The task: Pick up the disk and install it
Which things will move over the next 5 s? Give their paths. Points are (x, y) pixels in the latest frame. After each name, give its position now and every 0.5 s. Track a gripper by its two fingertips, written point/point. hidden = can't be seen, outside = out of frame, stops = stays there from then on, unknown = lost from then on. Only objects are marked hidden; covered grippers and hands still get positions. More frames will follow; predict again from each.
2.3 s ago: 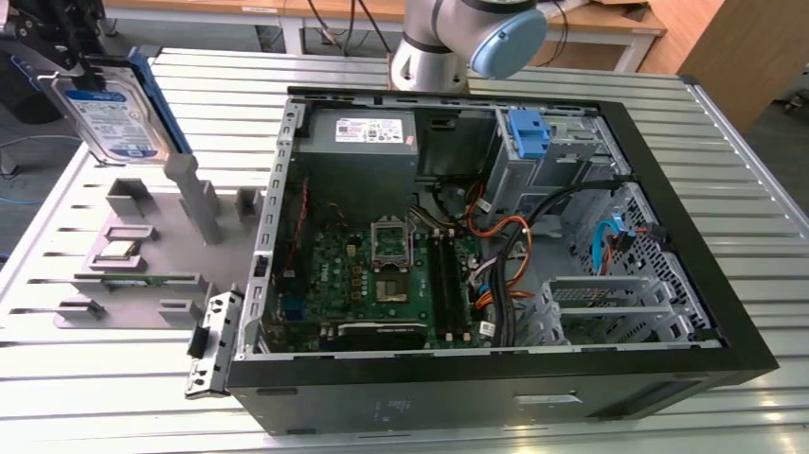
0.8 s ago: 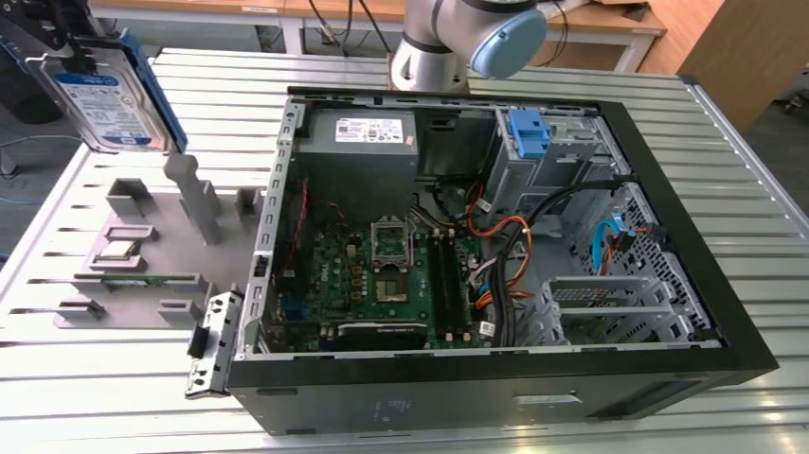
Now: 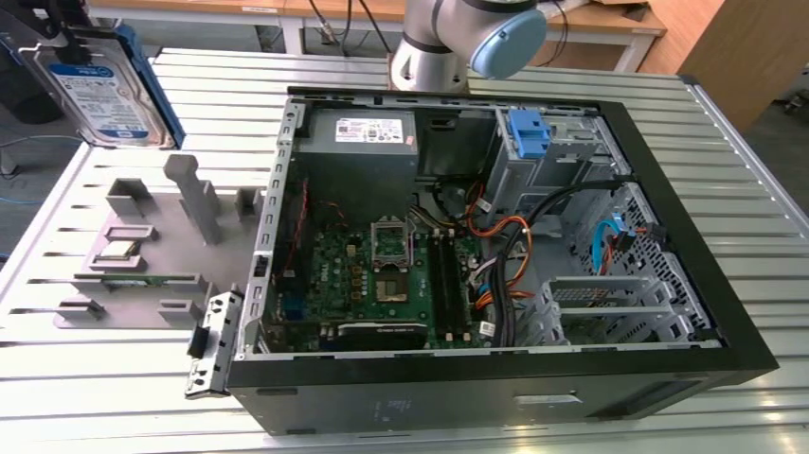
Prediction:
hard disk in blue caddy: (104, 92) (101, 89) (99, 85) (97, 82) (94, 79) (93, 77) (91, 74) (88, 70) (86, 65) (83, 60) (79, 56)
gripper: (89, 58)/(79, 74) (86, 51)/(75, 68) (83, 46)/(72, 63) (82, 44)/(71, 60) (81, 44)/(70, 61) (80, 43)/(69, 60) (78, 39)/(66, 55) (74, 33)/(63, 50) (71, 28)/(59, 44) (68, 22)/(56, 38) (65, 17)/(53, 33)

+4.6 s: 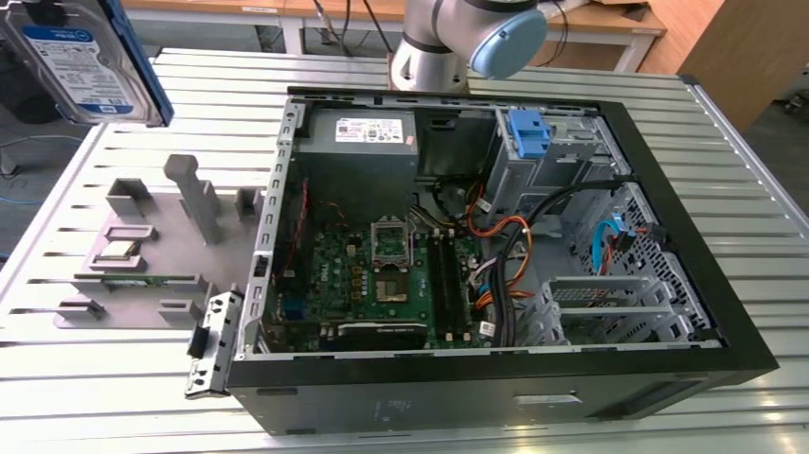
hard disk in blue caddy: (82, 59) (78, 55) (75, 49) (72, 44) (68, 38) (65, 34) (64, 32) (64, 32) (64, 32) (70, 32) (76, 33)
gripper: (67, 21)/(55, 37) (64, 16)/(52, 32) (61, 10)/(48, 26) (57, 3)/(44, 19) outside/(40, 13) outside/(37, 7) outside/(35, 4) outside/(35, 4) outside/(35, 4) outside/(41, 4) outside/(48, 4)

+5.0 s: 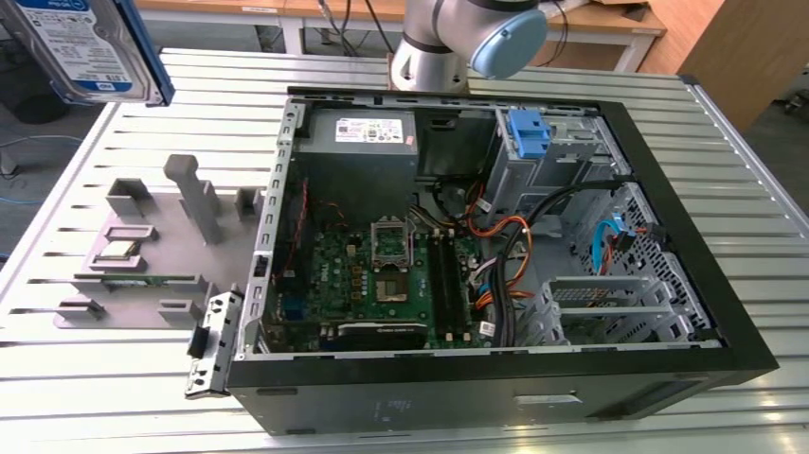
hard disk in blue caddy: (76, 33) (83, 33) (91, 34) (100, 34) (108, 34) (116, 35) (125, 35) (132, 35) (140, 36) (148, 36) (156, 36)
gripper: outside/(48, 4) outside/(58, 4) outside/(68, 5) outside/(78, 5) outside/(88, 5) outside/(96, 6) outside/(105, 6) outside/(114, 6) outside/(122, 6) outside/(130, 7) outside/(138, 7)

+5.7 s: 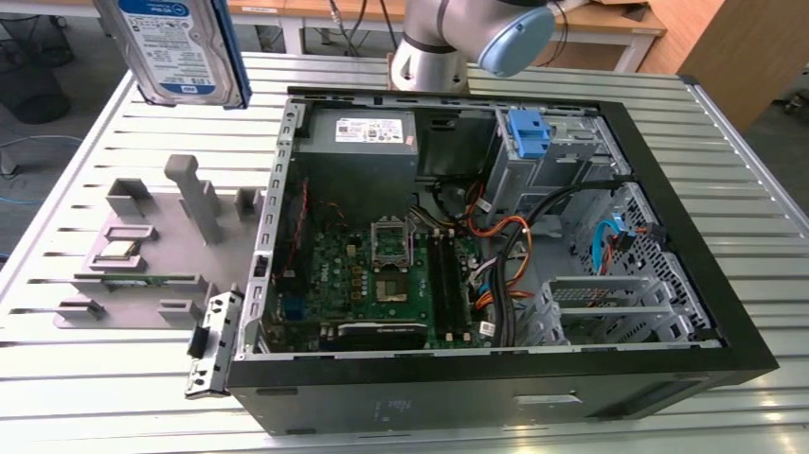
hard disk in blue caddy: (167, 37) (172, 37) (177, 37) (182, 37) (187, 38) (188, 36) (187, 34) (187, 33) (188, 33) (192, 33) (197, 34)
gripper: outside/(150, 7) outside/(159, 7) outside/(168, 8) outside/(174, 8) outside/(174, 8) outside/(174, 6) outside/(173, 3) stops

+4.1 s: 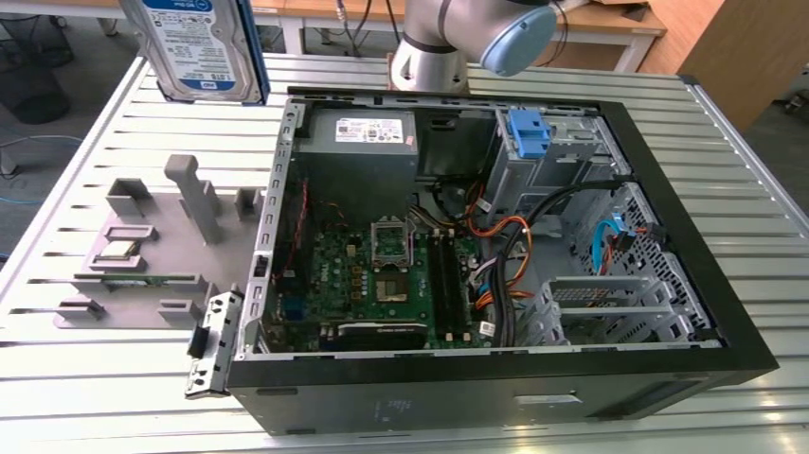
hard disk in blue caddy: (188, 33) (193, 33) (198, 34) (205, 34) (217, 35) (230, 36) (243, 37) (255, 38) (275, 39) (295, 40) (316, 41)
gripper: outside/(174, 1) outside/(174, 1) outside/(180, 1) outside/(191, 2) outside/(201, 2) outside/(213, 3) outside/(229, 4) outside/(248, 5) outside/(268, 5) outside/(290, 6) outside/(313, 7)

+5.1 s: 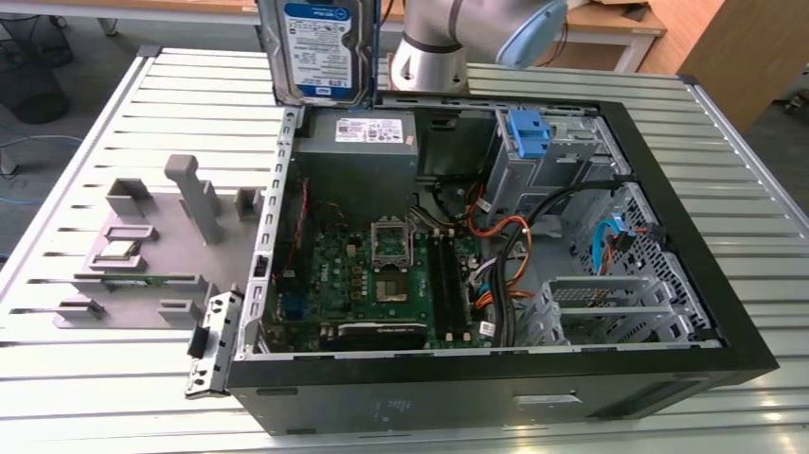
hard disk in blue caddy: (320, 42) (340, 42) (359, 44) (378, 44) (396, 46) (413, 47) (429, 48) (442, 49) (448, 50) stops
gripper: outside/(317, 7) outside/(340, 8) outside/(360, 9) outside/(380, 9) outside/(400, 10) outside/(418, 11) outside/(434, 11) outside/(449, 12) stops

